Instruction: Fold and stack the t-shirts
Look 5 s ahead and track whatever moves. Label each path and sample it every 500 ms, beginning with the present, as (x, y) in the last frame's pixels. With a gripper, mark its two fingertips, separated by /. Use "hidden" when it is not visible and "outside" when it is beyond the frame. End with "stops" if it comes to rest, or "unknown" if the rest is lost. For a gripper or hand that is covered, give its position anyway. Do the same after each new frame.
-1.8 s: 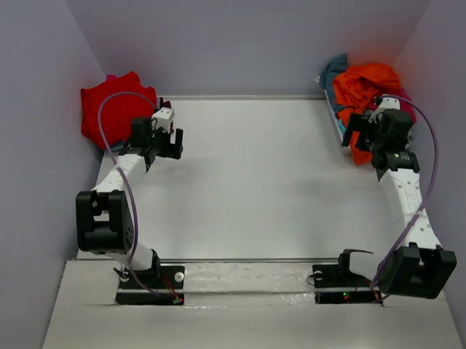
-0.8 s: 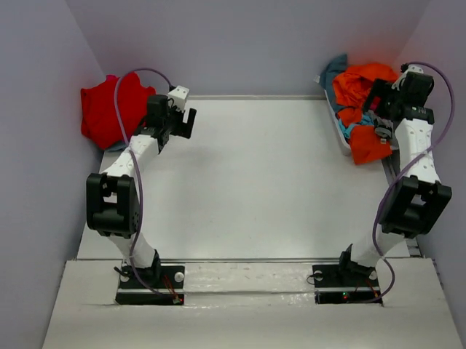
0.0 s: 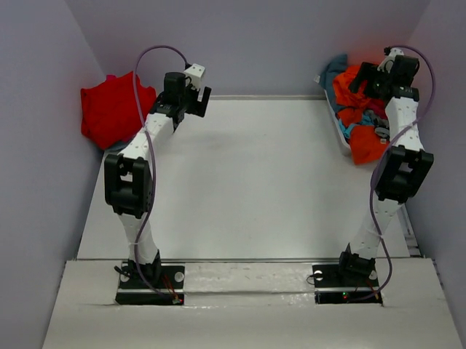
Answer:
orange t-shirt: (366, 87) (366, 87) (366, 87) (366, 87) (366, 87) (366, 87) (368, 87) (370, 88) (366, 96) (342, 113) (312, 144)
robot's left gripper: (182, 98)/(203, 105) (181, 99)/(202, 107) (181, 102)/(202, 110) (181, 102)/(202, 110) (181, 103)/(202, 111) (183, 105)/(204, 114) (181, 111)/(202, 119) (172, 115)/(194, 123) (171, 122)/(193, 131) (170, 123)/(193, 131) (171, 126)/(193, 134)
robot's right gripper: (349, 86)/(369, 90) (336, 90)/(352, 93) (343, 91)/(350, 92) (346, 94)/(347, 94) (341, 89)/(357, 92) (345, 94)/(348, 94) (350, 97)/(350, 97) (360, 85)/(360, 85) (368, 77)/(368, 77) (334, 82)/(334, 82) (335, 82)/(336, 81)

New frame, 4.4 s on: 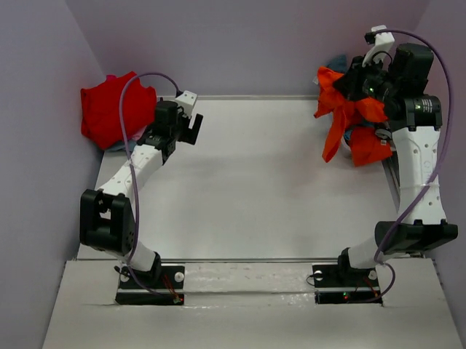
orange t-shirt: (348, 108) (318, 138) (292, 158) (283, 141) (266, 148) (257, 152) (259, 160) (259, 156) (266, 151) (281, 149) (283, 151)
robot's left gripper: (170, 123)/(193, 131) (171, 126)/(193, 135) (170, 127)/(192, 135) (171, 128)/(193, 136) (169, 129)/(191, 138) (163, 116)/(187, 125) (161, 114)/(184, 124) (168, 112)/(190, 121) (173, 114)/(195, 122) (174, 114)/(196, 122) (174, 108)/(197, 116)
robot's right gripper: (336, 81)/(337, 81) (336, 78)/(337, 77) (301, 110)/(301, 110) (282, 94)/(282, 94) (252, 113)/(252, 113) (250, 110)/(251, 110) (260, 125)/(260, 125) (264, 120)/(264, 120) (273, 108)/(273, 107) (292, 106)/(292, 106) (297, 119)/(297, 119)

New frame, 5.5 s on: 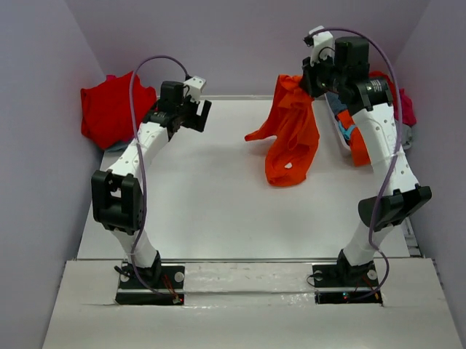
orange t-shirt: (291, 132) (275, 144) (251, 168) (253, 182) (253, 182) (256, 178) (260, 174) (264, 166) (262, 161) (259, 158) (252, 158)
robot's left gripper: (184, 113)/(205, 122) (194, 119)/(214, 129) (189, 119)/(210, 129) (191, 125)/(211, 136) (203, 159)/(217, 174) (216, 172)/(227, 188) (218, 176)/(229, 192) (221, 160)/(233, 176) (221, 156)/(233, 172) (221, 141)/(235, 157) (209, 135)/(226, 149)
robot's right gripper: (301, 82)/(301, 82) (262, 116)/(263, 116) (255, 134)/(264, 124) (269, 151)/(288, 135) (274, 167)/(291, 153) (274, 172)/(291, 159) (279, 153)/(279, 153) (271, 118)/(271, 118) (269, 117)/(269, 117) (262, 118)/(262, 118) (252, 110)/(252, 110)

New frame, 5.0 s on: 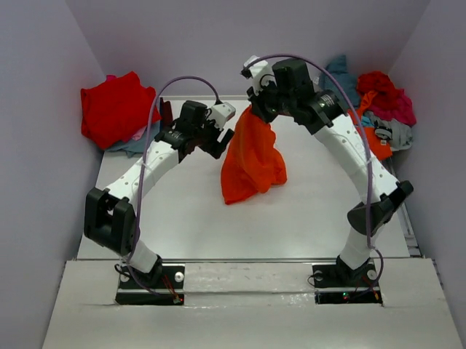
orange t-shirt: (252, 158) (262, 149) (275, 182) (249, 169) (254, 183) (258, 196) (262, 203) (265, 206) (268, 210) (264, 201) (255, 182)
robot's left gripper: (208, 134)/(225, 148) (195, 131)/(214, 142) (199, 135)/(217, 145) (205, 144)/(222, 154) (212, 146)/(228, 156) (212, 146)/(228, 156) (224, 153)/(238, 164) (243, 173)/(254, 186) (255, 190)/(260, 197) (255, 188)/(255, 188) (222, 146)/(222, 146)
robot's right gripper: (253, 109)/(253, 109) (279, 90)/(279, 90) (271, 115)/(271, 115) (254, 122)/(254, 122) (260, 130)/(260, 130) (263, 158)/(263, 158) (287, 170)/(287, 170) (297, 177)/(297, 177) (298, 178)/(298, 178) (298, 179)/(298, 179) (293, 174)/(293, 174)

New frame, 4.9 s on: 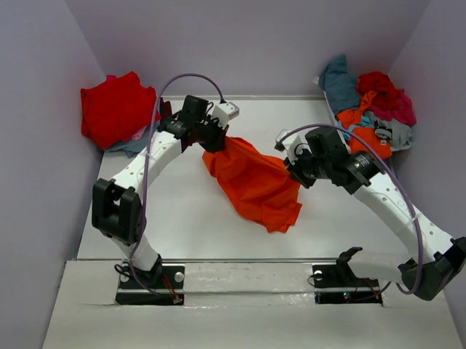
orange t-shirt: (256, 183) (254, 179) (252, 175) (234, 183) (205, 174) (195, 175) (191, 180) (193, 187) (198, 197) (195, 198) (192, 211)
robot's left gripper: (224, 147)/(224, 147) (209, 152)/(209, 152) (194, 143)/(194, 143) (181, 139)/(181, 139) (159, 106)/(159, 106) (159, 105)/(159, 105) (166, 116)/(166, 116) (167, 140)/(167, 140) (144, 178)/(144, 178) (141, 191)/(152, 202) (146, 185)/(165, 205)
robot's right gripper: (294, 175)/(294, 175) (290, 162)/(290, 162) (287, 142)/(287, 141) (286, 142)/(300, 128) (285, 155)/(299, 140) (276, 165)/(290, 152) (258, 167)/(270, 158) (252, 171)/(263, 164) (243, 157)/(253, 150) (236, 163)/(245, 156) (233, 171)/(242, 163)

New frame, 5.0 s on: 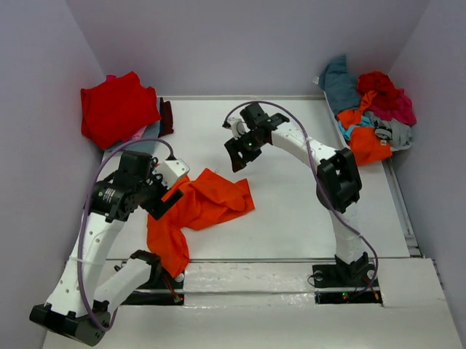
orange t-shirt: (191, 211) (191, 211) (191, 212) (191, 214) (230, 189) (241, 185) (253, 181) stops
robot's left gripper: (146, 185)/(165, 205) (151, 181)/(169, 201) (151, 181)/(169, 201) (150, 181)/(168, 200) (155, 178)/(172, 197) (162, 175)/(178, 194) (179, 183)/(192, 200) (190, 176)/(204, 189) (204, 173)/(218, 186) (211, 188)/(222, 201) (213, 200)/(219, 212)
robot's right gripper: (233, 171)/(242, 163) (213, 178)/(221, 170) (206, 196)/(213, 187) (218, 196)/(218, 196) (259, 154)/(259, 154) (271, 161)/(271, 161) (289, 151)/(289, 151) (289, 152)/(289, 152) (291, 152)/(291, 152) stops

